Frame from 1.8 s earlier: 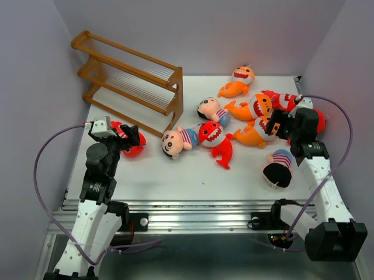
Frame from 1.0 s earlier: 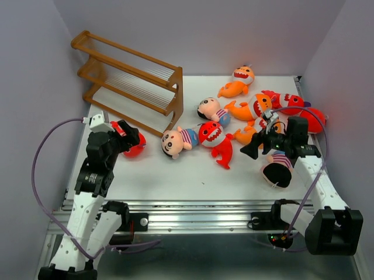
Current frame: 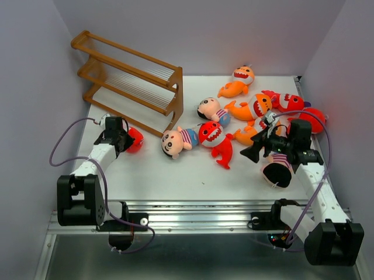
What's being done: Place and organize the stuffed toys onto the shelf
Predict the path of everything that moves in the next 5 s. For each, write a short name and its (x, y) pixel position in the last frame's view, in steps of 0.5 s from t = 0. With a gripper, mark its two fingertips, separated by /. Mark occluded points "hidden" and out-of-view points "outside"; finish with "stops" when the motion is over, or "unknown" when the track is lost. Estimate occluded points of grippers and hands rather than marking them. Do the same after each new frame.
red plush shark: (127, 137) (141, 131) (193, 145) (225, 150) (239, 150) (241, 145) (238, 134) (235, 127) (234, 127) (225, 131) (187, 134)
robot's left gripper: (131, 142)/(131, 142) (143, 142)/(143, 142) (177, 153)/(177, 153) (225, 163)/(225, 163) (231, 163)/(231, 163) (224, 158)/(236, 168) (207, 156)/(220, 161) (219, 145)/(233, 149) (221, 143)/(231, 145) (215, 146)/(215, 146) (174, 150)/(174, 150)
robot's right gripper: (240, 151)/(250, 138) (240, 153)/(248, 138) (244, 138)/(250, 124) (245, 130)/(252, 121) (242, 136)/(247, 131) (241, 131)/(241, 131) (244, 116)/(244, 116) (247, 110)/(247, 110) (247, 114)/(247, 114) (242, 123)/(243, 122) (241, 131)/(246, 125)

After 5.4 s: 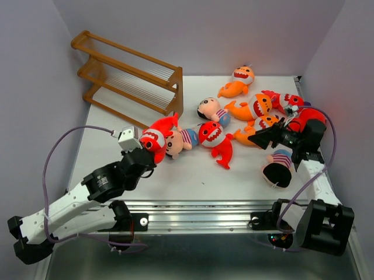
red plush shark: (157, 137) (138, 125) (131, 117) (125, 109) (117, 103) (110, 98) (106, 94) (105, 93) (105, 93) (103, 92) (101, 91)
robot's left gripper: (152, 153)/(152, 153) (136, 138)/(136, 138) (128, 126)/(128, 126) (122, 118)/(122, 118) (112, 115)/(112, 115) (108, 104)/(108, 104) (97, 104)/(110, 104) (93, 103)/(111, 101) (95, 104)/(108, 102) (98, 102)/(102, 101) (95, 98)/(98, 98)

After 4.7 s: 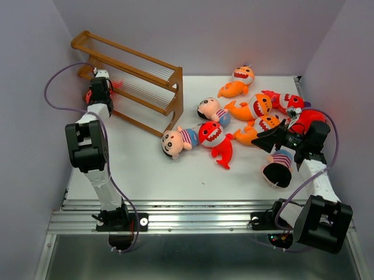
robot's left gripper: (97, 101)/(100, 101) (94, 94)/(96, 94) (91, 93)/(101, 93) (85, 88)/(101, 87) (92, 103)/(108, 101) (93, 105)/(104, 103) (91, 100)/(99, 99) (89, 100)/(99, 98) (86, 101)/(103, 98) (84, 101)/(105, 97) (103, 116)/(123, 113)
robot's right gripper: (251, 140)/(257, 134) (251, 140)/(256, 134) (251, 140)/(256, 134) (251, 140)/(256, 134) (251, 140)/(256, 134) (251, 140)/(256, 134) (251, 140)/(256, 135) (251, 140)/(256, 135) (251, 140)/(256, 135) (251, 141)/(256, 134) (268, 117)/(282, 113)

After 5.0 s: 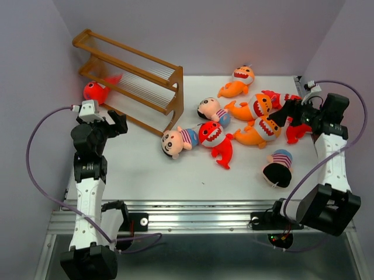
red plush shark: (306, 124) (306, 124) (306, 124) (305, 126) (303, 131) (288, 129) (257, 128) (245, 145) (244, 153) (238, 165) (221, 162)
robot's left gripper: (105, 118)/(125, 115) (113, 123)/(132, 122) (114, 122)/(134, 122) (115, 123)/(134, 122) (121, 121)/(139, 122) (156, 127)/(170, 136) (207, 141)/(219, 152) (221, 135)/(235, 144) (226, 141)/(240, 146) (233, 148)/(233, 148) (208, 151)/(208, 151)
robot's right gripper: (270, 116)/(286, 113) (298, 116)/(320, 118) (304, 114)/(326, 115) (306, 119)/(317, 119) (311, 124)/(312, 124) (297, 122)/(298, 123) (258, 121)/(259, 121) (249, 139)/(250, 138) (246, 149)/(246, 148) (241, 150)/(242, 145) (244, 160)/(243, 136)

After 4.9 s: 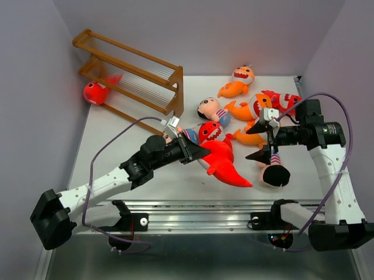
red plush shark: (221, 162) (219, 164) (217, 163) (216, 163) (218, 154) (225, 136) (229, 129) (231, 127) (233, 124) stops
robot's left gripper: (209, 151)/(209, 151) (205, 156)/(206, 156) (208, 154)/(209, 153) (209, 155)/(211, 152) (192, 139)/(202, 135) (177, 127)/(192, 136) (195, 136)/(213, 148) (207, 124)/(226, 137) (214, 126)/(234, 138) (221, 131)/(241, 140) (221, 129)/(233, 133)
robot's right gripper: (245, 156)/(245, 133) (237, 172)/(231, 148) (224, 169)/(219, 156) (217, 166)/(217, 166) (222, 157)/(222, 157) (226, 131)/(226, 130) (235, 112)/(235, 113) (238, 112)/(238, 112) (240, 113)/(240, 113) (240, 112)/(240, 112) (242, 109)/(242, 109)

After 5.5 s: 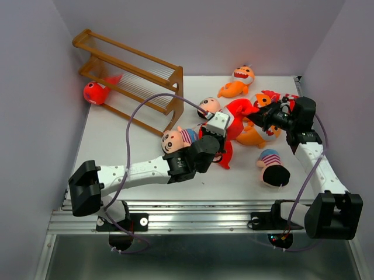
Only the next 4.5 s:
red plush shark: (233, 120) (225, 119) (201, 123) (166, 122) (147, 124) (128, 123) (115, 120) (114, 112) (115, 104) (115, 101)
robot's left gripper: (224, 129)/(224, 129) (215, 125)/(215, 125) (191, 131)/(191, 131) (155, 132)/(155, 132) (137, 132)/(137, 132) (114, 134)/(114, 134) (111, 131)/(111, 131) (109, 115)/(109, 115) (111, 104)/(111, 104) (112, 100)/(114, 100)
robot's right gripper: (243, 112)/(243, 112) (244, 107)/(243, 118) (242, 115)/(245, 119) (240, 134)/(246, 129) (242, 138)/(249, 131) (242, 139)/(249, 131) (243, 138)/(251, 130) stops

